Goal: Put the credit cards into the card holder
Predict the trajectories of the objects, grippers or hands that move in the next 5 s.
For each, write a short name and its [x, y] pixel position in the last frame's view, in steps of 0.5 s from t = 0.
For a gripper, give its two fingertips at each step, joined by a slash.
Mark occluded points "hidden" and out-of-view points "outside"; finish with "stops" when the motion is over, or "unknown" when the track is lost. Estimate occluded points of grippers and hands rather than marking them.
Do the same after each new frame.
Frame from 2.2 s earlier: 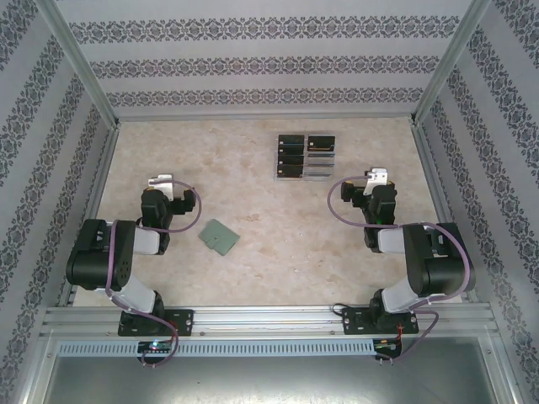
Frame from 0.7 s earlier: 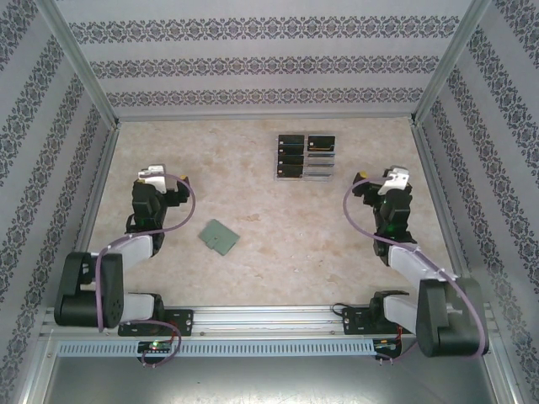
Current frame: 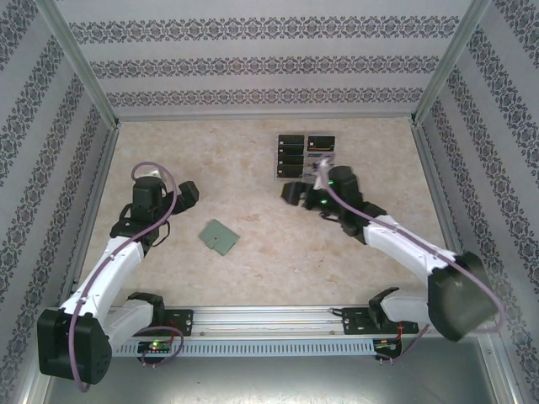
robot's left gripper: [165, 199]/[191, 188] [175, 218]/[201, 205] [181, 223]/[206, 211] [188, 226]/[213, 216] [198, 224]/[224, 215] [200, 224]/[226, 216] [201, 229]/[227, 222] [220, 240]/[246, 233] [215, 201]/[242, 193] [203, 204]/[231, 197] [203, 205]/[230, 199]
robot's right gripper: [283, 189]/[298, 192] [236, 250]/[246, 251] [224, 248]/[234, 250] [228, 240]/[231, 241] [245, 233]/[245, 233] [256, 230]/[264, 232] [258, 240]/[267, 242] [266, 238]/[276, 241] [253, 246]/[263, 249] [227, 248]/[237, 251] [228, 218]/[237, 222]

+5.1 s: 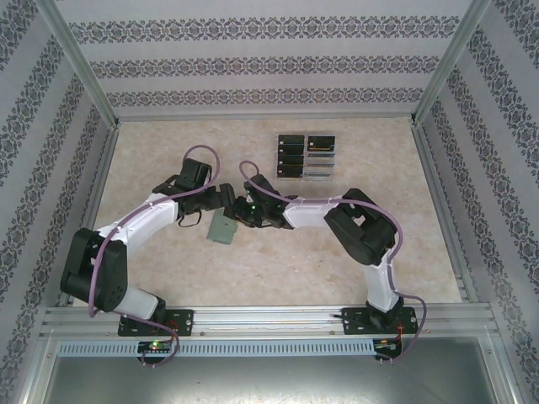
green card holder wallet: [223, 226] [223, 226] [223, 226] [233, 228] [236, 227] stops
robot's left gripper: [202, 204]/[230, 197] [195, 210]/[219, 200] [204, 224]/[225, 215] [226, 237]/[246, 230] [209, 227]/[230, 216] [213, 234]/[227, 221] [213, 234]/[225, 222] [216, 225]/[229, 213] [212, 221]/[224, 207] [214, 226]/[226, 212] [218, 226]/[229, 214]
robot's right gripper: [226, 213]/[235, 217] [253, 218]/[262, 223] [260, 232]/[270, 236] [264, 228]/[274, 232] [269, 229]/[279, 231] [269, 227]/[279, 229] [269, 227]/[280, 228] [265, 221]/[275, 223] [260, 221]/[264, 221] [256, 223]/[259, 224] [254, 223]/[256, 223]

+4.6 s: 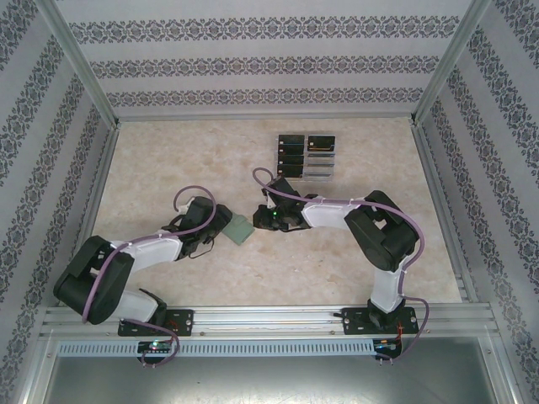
green card holder wallet: [236, 227] [239, 225] [243, 223] [246, 220] [249, 219] [252, 218] [256, 221] [262, 226] stops
robot's left gripper: [215, 227]/[227, 214] [220, 225]/[229, 215] [230, 216]/[232, 214] [237, 208]/[237, 208] [243, 203]/[243, 203] [245, 203]/[245, 203] [245, 203]/[245, 203] [244, 210]/[249, 207] [240, 219]/[253, 212] [244, 216]/[258, 210] [251, 214]/[265, 208]
robot's right gripper: [255, 223]/[258, 223] [253, 223]/[255, 224] [253, 224]/[255, 224] [254, 208]/[265, 210] [251, 210]/[263, 211] [255, 212]/[259, 212] [269, 213]/[270, 213] [278, 218]/[278, 218] [279, 223]/[280, 223] [278, 218]/[278, 218] [276, 215]/[276, 215]

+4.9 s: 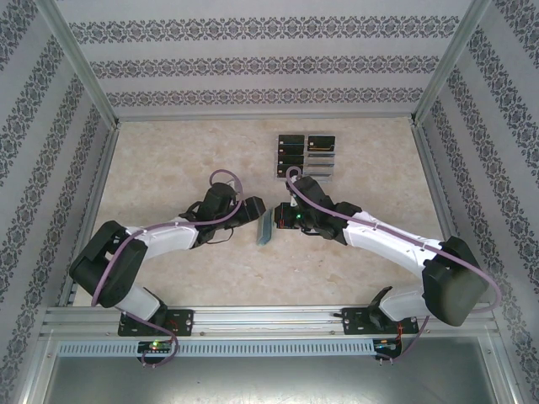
robot's left gripper: [249, 213]/[264, 207] [246, 218]/[260, 212] [239, 224]/[249, 221] [234, 237]/[243, 234] [234, 239]/[243, 237] [232, 240]/[242, 237] [231, 216]/[251, 213] [226, 221]/[246, 222] [224, 232]/[242, 233] stops
robot's right gripper: [276, 215]/[276, 215] [277, 215]/[277, 215] [287, 226]/[288, 226] [298, 234]/[302, 235] [285, 223]/[294, 225] [272, 231]/[281, 232] [278, 236]/[285, 238] [290, 230]/[296, 232] [286, 225]/[295, 227] [280, 228]/[291, 231] [278, 232]/[289, 234]

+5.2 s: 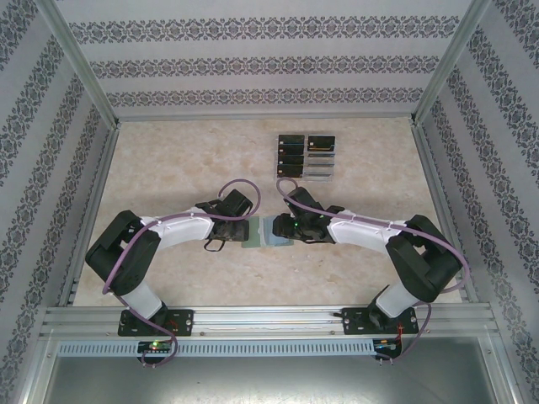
robot's left gripper: [224, 232]/[242, 233] [224, 232]/[242, 233] [224, 232]/[242, 233] [224, 232]/[242, 233] [224, 232]/[242, 232] [221, 231]/[240, 230] [201, 220]/[220, 216] [227, 217]/[246, 216] [231, 221]/[250, 221] [235, 210]/[256, 208] [244, 149]/[261, 141]
robot's right gripper: [277, 229]/[288, 230] [281, 228]/[293, 230] [276, 231]/[287, 232] [264, 229]/[275, 230] [263, 226]/[273, 228] [257, 228]/[268, 229] [242, 230]/[253, 231] [294, 178]/[305, 182] [339, 149]/[350, 156] [341, 142]/[350, 150] [346, 142]/[355, 153]

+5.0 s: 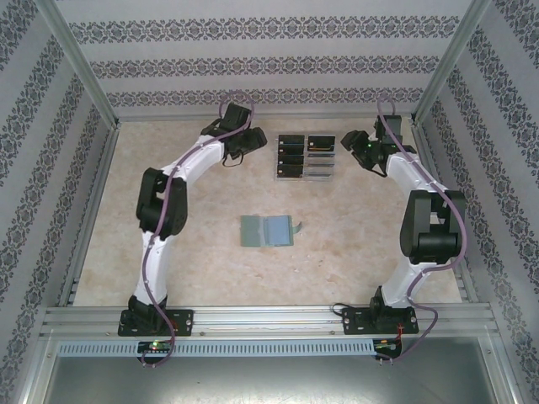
clear rack with black cards: [306, 157] [306, 157] [320, 162] [325, 179] [332, 193] stops
robot's left gripper: [243, 150]/[260, 142] [252, 149]/[268, 140] [268, 156]/[283, 147] [281, 161]/[296, 153] [293, 166]/[310, 159] [262, 160]/[280, 150] [231, 196]/[249, 187] stops
robot's right gripper: [345, 142]/[355, 153] [350, 135]/[356, 147] [345, 141]/[350, 153] [351, 165]/[356, 177] [368, 172]/[373, 186] [340, 163]/[351, 170] [304, 208]/[317, 207] [314, 215]/[327, 211] [321, 215]/[329, 212] [325, 215]/[330, 213] [327, 216]/[330, 215]

